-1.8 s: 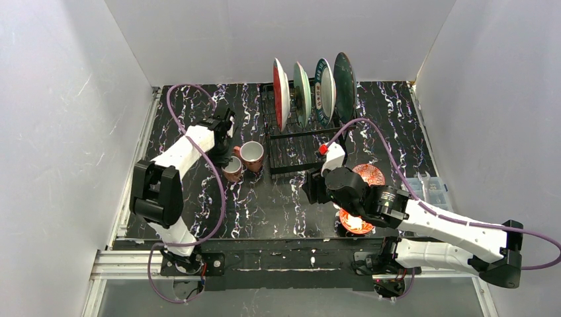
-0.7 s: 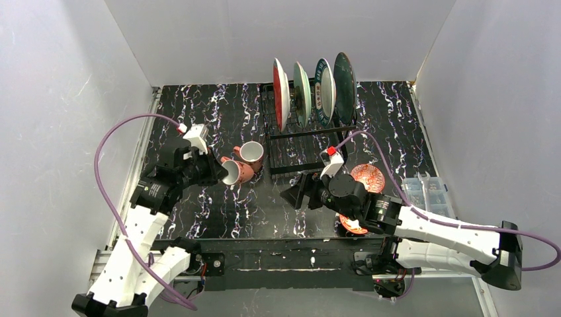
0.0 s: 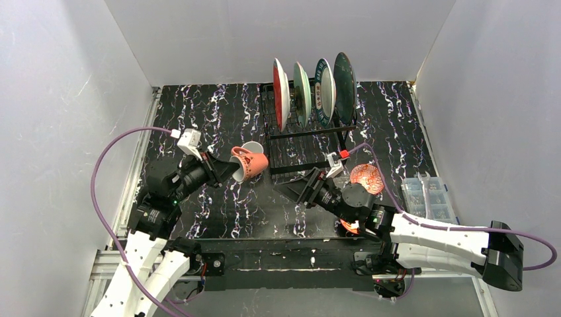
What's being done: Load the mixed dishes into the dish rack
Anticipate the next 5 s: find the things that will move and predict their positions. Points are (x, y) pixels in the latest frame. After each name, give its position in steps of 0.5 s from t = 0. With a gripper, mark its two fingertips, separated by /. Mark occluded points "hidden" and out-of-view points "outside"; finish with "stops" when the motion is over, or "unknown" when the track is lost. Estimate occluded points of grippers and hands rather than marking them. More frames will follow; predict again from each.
small pink mug: (250, 165) (253, 166) (256, 167) (257, 170) (257, 172) (257, 173) (263, 172) (279, 167) (300, 165) (317, 162) (328, 155)
robot's left gripper: (237, 163)/(238, 163) (243, 161)/(244, 161) (246, 163)/(246, 163) (248, 165)/(248, 166) (248, 165)/(248, 166) (249, 164)/(249, 165) (249, 162)/(253, 168) (247, 165)/(254, 173) (238, 173)/(250, 180) (239, 179)/(251, 184) (239, 180)/(251, 185)
robot's right gripper: (275, 185)/(284, 187) (270, 179)/(274, 181) (265, 172)/(264, 173) (263, 170)/(260, 170) (264, 169)/(261, 170) (263, 169)/(261, 169) (272, 169)/(272, 167) (285, 165)/(294, 162) (301, 165)/(317, 161) (314, 160)/(332, 156) (319, 151)/(337, 149)

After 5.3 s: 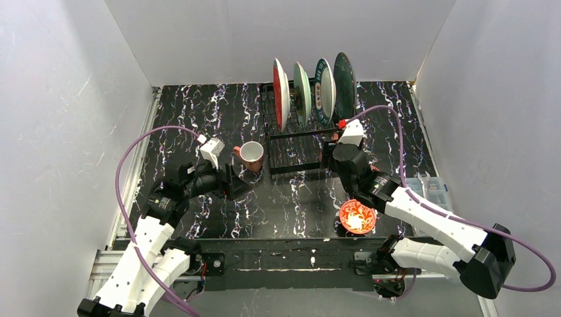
robot's left gripper: (239, 180)/(251, 186) (239, 181)/(251, 186) (239, 182)/(251, 187) (239, 182)/(251, 188) (239, 183)/(251, 188) (239, 183)/(251, 188) (239, 183)/(251, 188) (238, 184)/(251, 189) (238, 184)/(252, 189) (235, 182)/(251, 187) (228, 174)/(248, 175)

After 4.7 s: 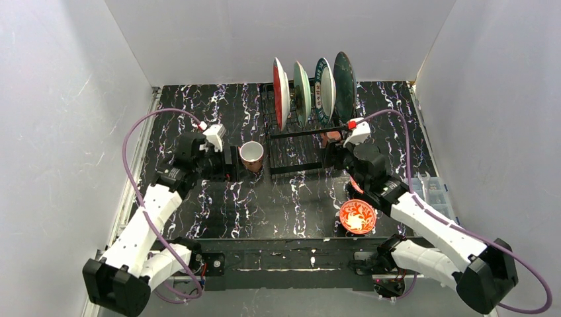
large pink mug: (252, 156) (252, 156) (252, 156) (251, 156) (250, 157) (245, 157) (243, 161) (248, 165) (252, 166) stops
robot's left gripper: (227, 172)/(248, 173) (226, 164)/(247, 162) (233, 157)/(249, 155) (236, 160)/(245, 158) (239, 160)/(240, 160) (232, 159)/(233, 159) (232, 167)/(234, 166) (237, 165)/(238, 166) (240, 165)/(241, 165) stops
robot's right gripper: (321, 148)/(340, 144) (322, 154)/(341, 149) (322, 157)/(339, 151) (323, 157)/(340, 151) (322, 159)/(340, 154) (315, 164)/(332, 159) (302, 172)/(315, 169) (298, 169)/(303, 170) (286, 177)/(286, 179) (278, 176)/(277, 178) (268, 171)/(266, 173)

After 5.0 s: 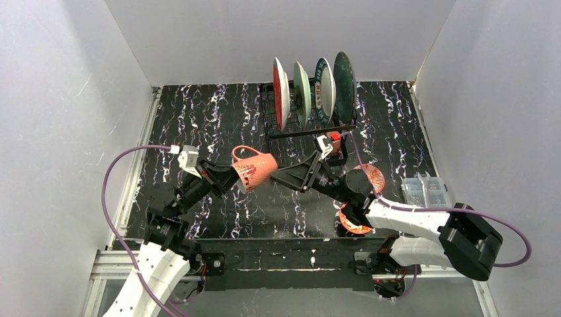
large pink mug: (254, 169) (254, 172) (253, 174) (253, 175) (256, 176) (268, 171) (288, 168) (306, 165) (305, 160) (304, 155) (303, 150)
robot's left gripper: (243, 165)/(244, 166) (244, 166)/(245, 167) (245, 168)/(246, 169) (245, 168)/(246, 170) (243, 162)/(249, 171) (244, 168)/(253, 178) (242, 171)/(253, 180) (240, 178)/(253, 186) stops
robot's right gripper: (271, 172)/(269, 173) (260, 171)/(258, 174) (258, 171)/(255, 173) (257, 171)/(255, 173) (258, 173)/(258, 174) (271, 167)/(276, 166) (286, 170)/(299, 168) (297, 168)/(315, 164) (303, 164)/(323, 159) (298, 160)/(318, 154) (294, 155)/(314, 150)

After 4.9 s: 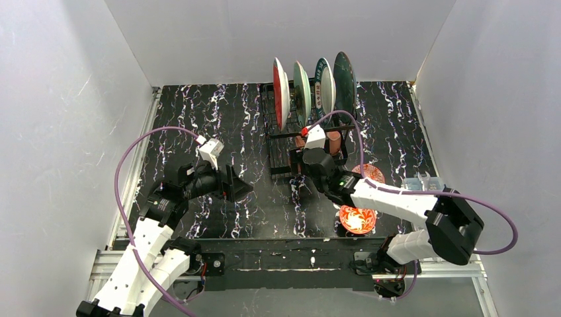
large pink mug: (303, 151) (301, 147) (300, 144) (299, 142) (299, 142) (298, 143) (298, 144) (298, 144) (297, 142) (296, 141) (295, 138)
robot's right gripper: (294, 156)/(313, 151) (292, 152)/(312, 147) (292, 147)/(311, 143) (290, 146)/(310, 142) (289, 146)/(309, 142) (292, 150)/(311, 146) (291, 151)/(310, 148) (291, 150)/(310, 147) (289, 147)/(308, 145) stops

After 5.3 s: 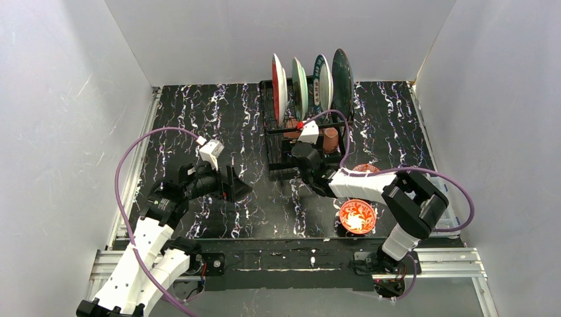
robot's left gripper: (235, 181)/(251, 188) (231, 180)/(251, 186) (223, 178)/(246, 181) (215, 153)/(241, 154) (214, 134)/(240, 136) (216, 110)/(240, 112) (227, 96)/(249, 96) (236, 94)/(256, 91) (248, 96)/(268, 95) (252, 97)/(265, 97) (258, 101)/(263, 101)
robot's right gripper: (286, 146)/(308, 144) (292, 146)/(314, 143) (303, 148)/(327, 145) (314, 160)/(338, 155) (312, 167)/(335, 160) (311, 170)/(334, 162) (311, 167)/(333, 159) (306, 166)/(327, 159) (301, 172)/(321, 164) stops

